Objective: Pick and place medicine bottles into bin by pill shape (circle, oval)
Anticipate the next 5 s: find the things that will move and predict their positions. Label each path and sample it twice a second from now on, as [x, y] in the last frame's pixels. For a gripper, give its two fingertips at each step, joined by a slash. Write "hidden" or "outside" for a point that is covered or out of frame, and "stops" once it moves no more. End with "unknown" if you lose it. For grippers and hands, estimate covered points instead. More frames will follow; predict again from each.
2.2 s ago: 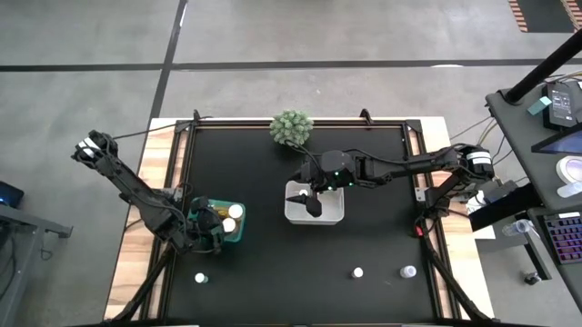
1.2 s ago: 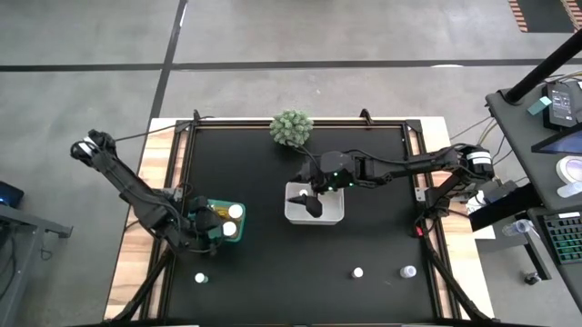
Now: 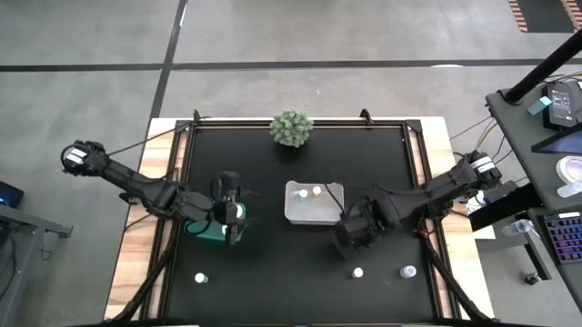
left gripper: [258, 194]/[254, 217] [266, 191]/[263, 212] [266, 190]/[264, 212] [266, 191]/[264, 213] [268, 196]/[264, 218] [271, 201]/[264, 223] [270, 200]/[263, 223] [267, 196]/[261, 219] stops
right gripper: [330, 230]/[337, 249] [345, 265]/[356, 283] [339, 267]/[355, 279] [344, 264]/[353, 273] [345, 261]/[353, 269] [347, 257]/[354, 265] [346, 248]/[351, 256] [343, 235]/[347, 244] stops

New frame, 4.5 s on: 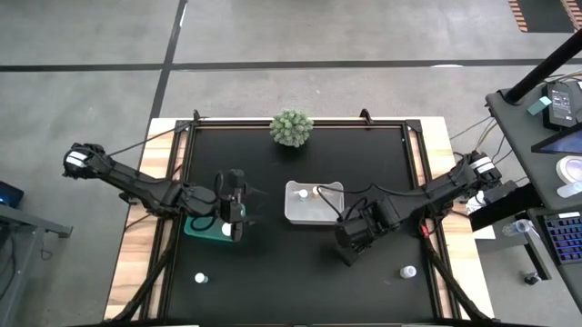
left gripper: [269, 194]/[262, 217] [269, 194]/[262, 216] [269, 193]/[263, 216] [269, 193]/[263, 215] [269, 193]/[263, 215] [267, 190]/[262, 214] [262, 179]/[262, 203] [258, 160]/[261, 181] [259, 143]/[260, 166] [263, 137]/[260, 162] [265, 146]/[260, 169]
right gripper: [342, 235]/[346, 244] [342, 236]/[346, 245] [341, 236]/[346, 245] [341, 236]/[346, 245] [341, 235]/[345, 244] [331, 205]/[334, 214] [331, 162]/[330, 171] [335, 138]/[331, 147] [338, 134]/[333, 143] [334, 149]/[330, 158] [318, 177]/[318, 186]

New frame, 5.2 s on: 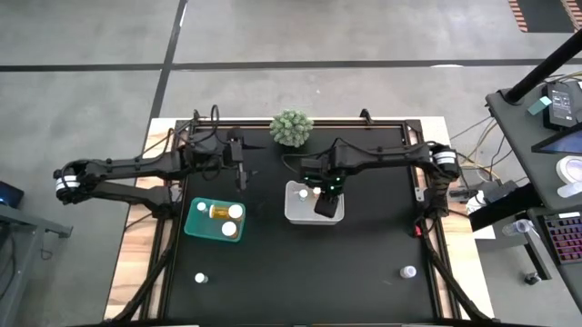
small green bottle with white cap: [201, 278] [201, 278] [201, 278] [201, 278] [201, 278] [201, 278] [201, 278] hidden hidden hidden [276, 239]
left gripper: [266, 148]/[259, 172] [265, 147]/[260, 171] [265, 147]/[260, 171] [267, 158]/[260, 182] [271, 199]/[265, 220] [264, 231]/[256, 249] [236, 251]/[222, 263] [219, 269]/[202, 280] [211, 275]/[200, 282] [226, 267]/[218, 274] [260, 245]/[255, 253]
right gripper: [315, 181]/[315, 190] [311, 181]/[311, 190] [313, 179]/[313, 188] [319, 195]/[320, 204] [307, 187]/[305, 201] [295, 174]/[292, 193] [293, 169]/[290, 188] [293, 170]/[291, 189] [293, 170]/[290, 189] [296, 170]/[293, 190] [308, 175]/[307, 193]

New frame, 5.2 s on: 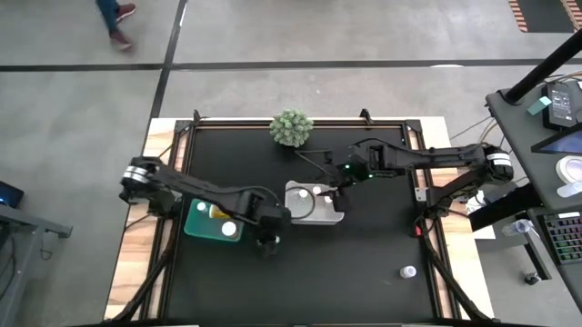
left gripper: [277, 233]/[274, 243] [276, 230]/[273, 240] [276, 230]/[273, 240] [276, 225]/[271, 242] [276, 221]/[270, 243] [255, 207]/[251, 229] [238, 196]/[233, 219] [234, 193]/[231, 215] [233, 192]/[236, 213] stops
right gripper: [315, 177]/[316, 195] [325, 175]/[323, 193] [325, 175]/[323, 193] [316, 186]/[316, 203] [306, 197]/[309, 213] [287, 208]/[292, 225] [275, 211]/[282, 228] [267, 222]/[275, 240] [266, 227]/[274, 243] [270, 230]/[274, 241] [271, 230]/[274, 240]

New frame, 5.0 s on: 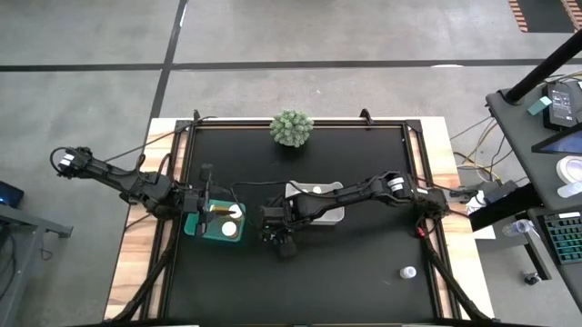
left gripper: [233, 191]/[236, 213] [233, 189]/[237, 210] [237, 190]/[237, 209] [239, 190]/[238, 207] [240, 189]/[239, 206] [246, 190]/[244, 207] [250, 185]/[248, 203] [256, 185]/[255, 202] [262, 188]/[262, 203] [272, 196]/[273, 210] [280, 205]/[281, 220]
right gripper: [271, 230]/[274, 240] [274, 225]/[277, 235] [287, 214]/[290, 224] [303, 204]/[305, 214] [314, 195]/[316, 205] [314, 197]/[316, 207] [314, 198]/[316, 208] [309, 195]/[313, 208] [303, 192]/[309, 207] [306, 197]/[312, 215] [326, 215]/[333, 234]

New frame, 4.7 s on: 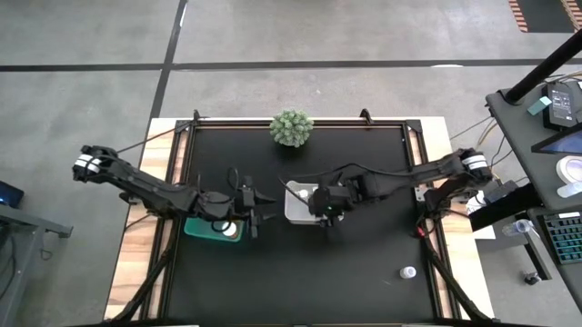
larger white medicine bottle: [407, 272] [407, 272] hidden hidden hidden hidden [341, 227] [323, 226] [302, 231] [294, 240] [290, 239]
left gripper: [276, 201]/[276, 215] [283, 208]/[284, 223] [283, 209]/[284, 223] [283, 209]/[284, 223] [283, 209]/[284, 223] [282, 213]/[283, 227] [281, 219]/[281, 233] [282, 225]/[282, 239] [278, 226]/[278, 240] [268, 220]/[267, 236] [265, 217]/[262, 234]
right gripper: [310, 203]/[316, 222] [337, 223]/[345, 242] [387, 258]/[398, 276] [389, 263]/[399, 278] [391, 268]/[400, 280] [372, 251]/[380, 263] [348, 229]/[354, 242] [321, 219]/[326, 232] [299, 224]/[304, 237] [291, 233]/[296, 246] [287, 233]/[291, 246]

